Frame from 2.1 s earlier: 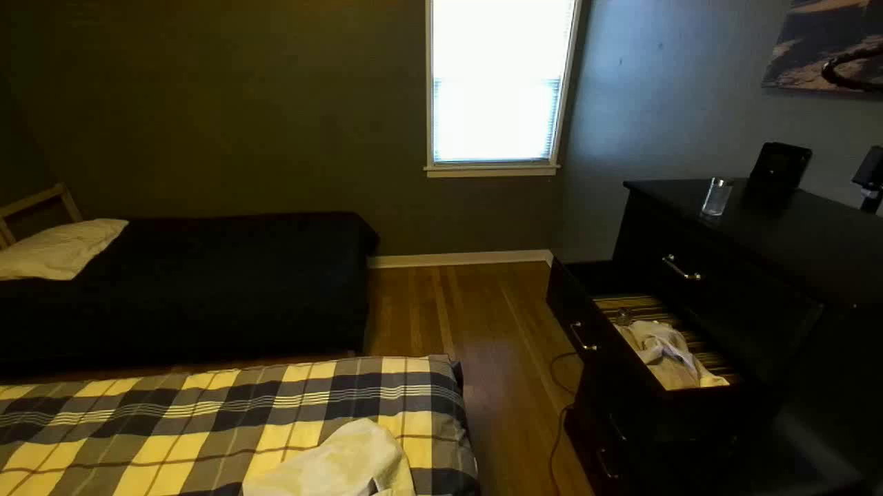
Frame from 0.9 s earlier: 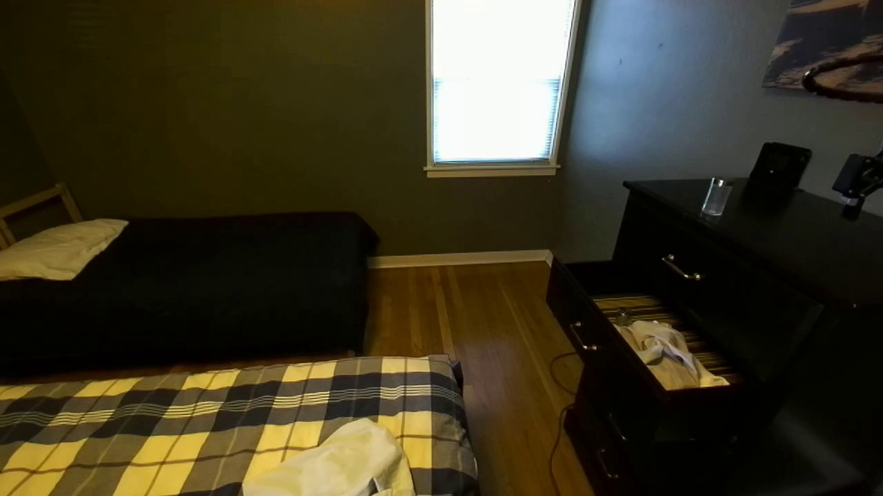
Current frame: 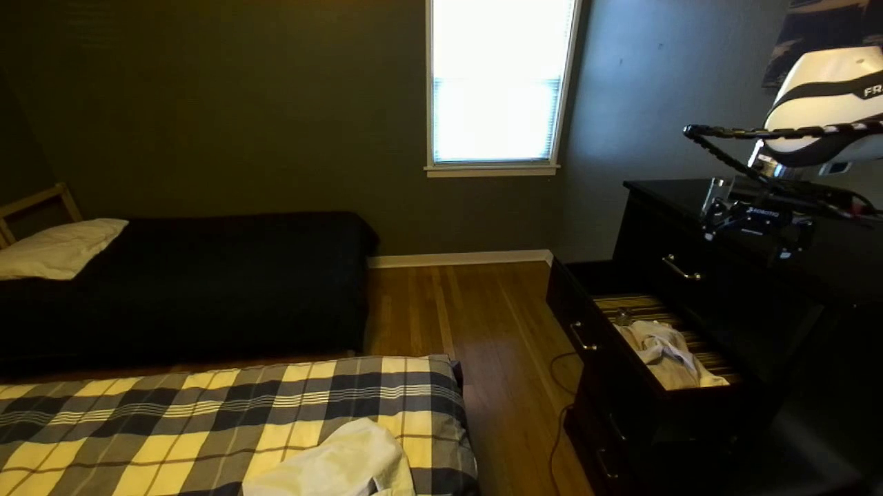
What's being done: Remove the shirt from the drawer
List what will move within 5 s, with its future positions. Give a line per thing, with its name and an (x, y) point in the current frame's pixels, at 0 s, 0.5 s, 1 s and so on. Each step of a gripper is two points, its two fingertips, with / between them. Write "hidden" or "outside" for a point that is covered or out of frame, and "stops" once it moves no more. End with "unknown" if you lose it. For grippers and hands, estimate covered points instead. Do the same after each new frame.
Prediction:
gripper: (768, 265)/(712, 252) (740, 308)/(690, 291) (736, 322)/(688, 306) (732, 320)/(685, 303) (707, 337)/(666, 318) (689, 348)/(654, 329) (676, 353)/(647, 336) (668, 354)/(644, 339) (662, 351)/(646, 341) (657, 348)/(646, 341) (656, 346)/(646, 341)

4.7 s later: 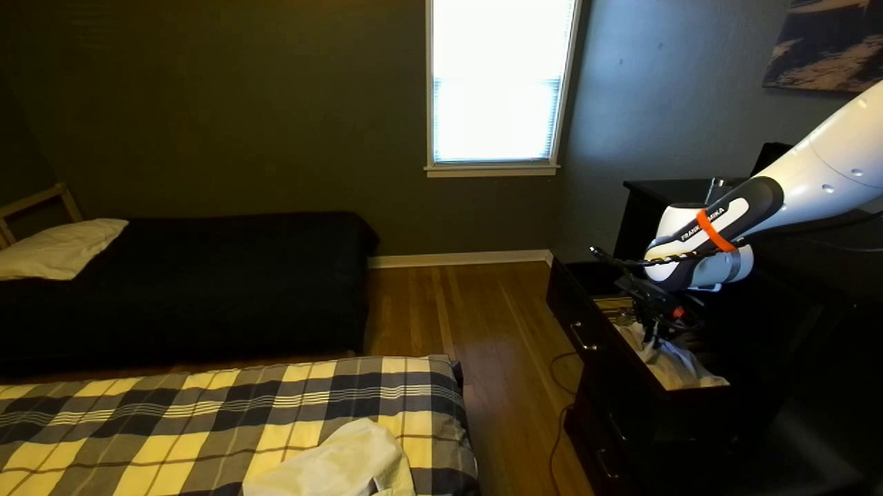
light grey shirt: (668, 354) (668, 354) (669, 354) (668, 335) (667, 316) (663, 297) (645, 282) (627, 267) (594, 253) (501, 247) (418, 278)
gripper: (656, 347)/(647, 342) (651, 342)/(651, 341) (657, 330)/(657, 330) (655, 292)/(654, 292) (654, 255)/(654, 255) (679, 191)/(678, 191) (688, 177)/(688, 176) (664, 162)/(664, 162) (590, 119)/(589, 119) (512, 84)/(511, 84) (449, 133)/(449, 133)

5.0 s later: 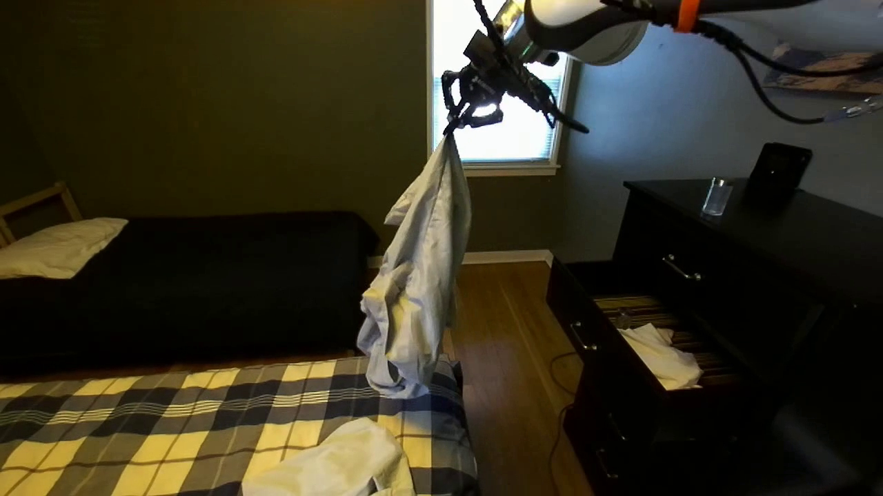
light grey shirt: (418, 278) (434, 327) (428, 364) (422, 394) (425, 418) (426, 446) (425, 455) stops
gripper: (449, 133)/(449, 133) (426, 208)/(425, 208) (416, 273)/(416, 273) (415, 285)/(415, 285) (424, 317)/(424, 317) (411, 386)/(411, 386) (407, 415)/(407, 415) (409, 437)/(408, 437) (406, 427)/(396, 439) (404, 404)/(379, 427) (440, 369)/(411, 391)

